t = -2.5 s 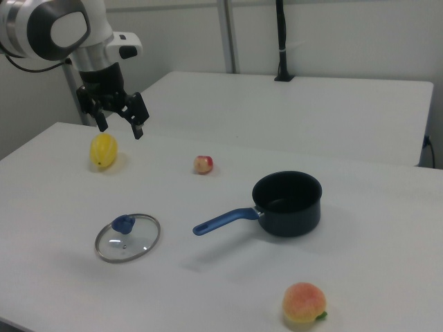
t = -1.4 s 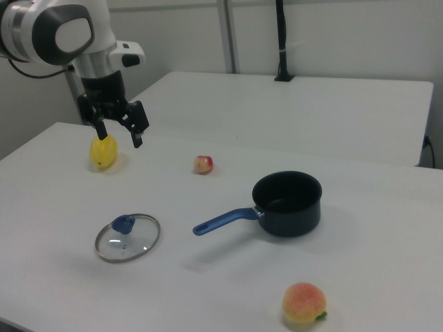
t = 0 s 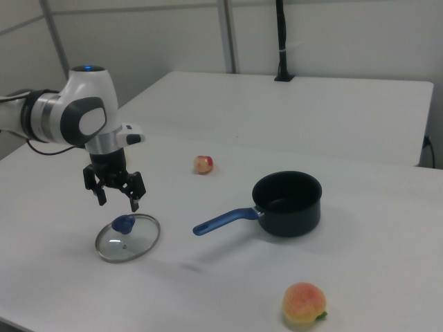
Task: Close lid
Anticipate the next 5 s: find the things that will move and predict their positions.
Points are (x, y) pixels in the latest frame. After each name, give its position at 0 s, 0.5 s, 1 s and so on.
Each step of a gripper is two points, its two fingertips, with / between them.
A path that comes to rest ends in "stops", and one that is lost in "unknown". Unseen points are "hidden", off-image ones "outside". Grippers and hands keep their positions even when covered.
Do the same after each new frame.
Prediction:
glass lid with blue knob: (127, 237) (127, 237) (127, 237) (126, 237) (126, 230) (127, 215) (145, 181) (166, 148) (210, 154) (249, 161) (270, 169)
gripper: (135, 210)/(105, 205) (135, 221)/(108, 217) (138, 225)/(112, 223) (134, 230)/(116, 228) (132, 230)/(114, 228) (134, 210)/(116, 208) (144, 171)/(127, 169) (172, 139)/(156, 134) (219, 141)/(203, 134) (257, 157)/(241, 149) (280, 162)/(264, 154)

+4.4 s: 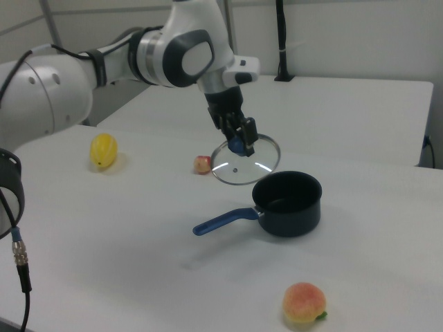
glass lid with blue knob: (245, 159) (265, 167) (283, 175) (283, 182) (283, 184) (283, 187) stops
gripper: (250, 154)/(235, 146) (275, 160)/(259, 152) (287, 172)/(271, 164) (287, 178)/(272, 170) (288, 180)/(272, 172) (288, 181)/(272, 173) (290, 182)/(275, 175) (292, 182)/(277, 175) (294, 174)/(271, 164) (244, 144)/(221, 133) (149, 123)/(126, 108)

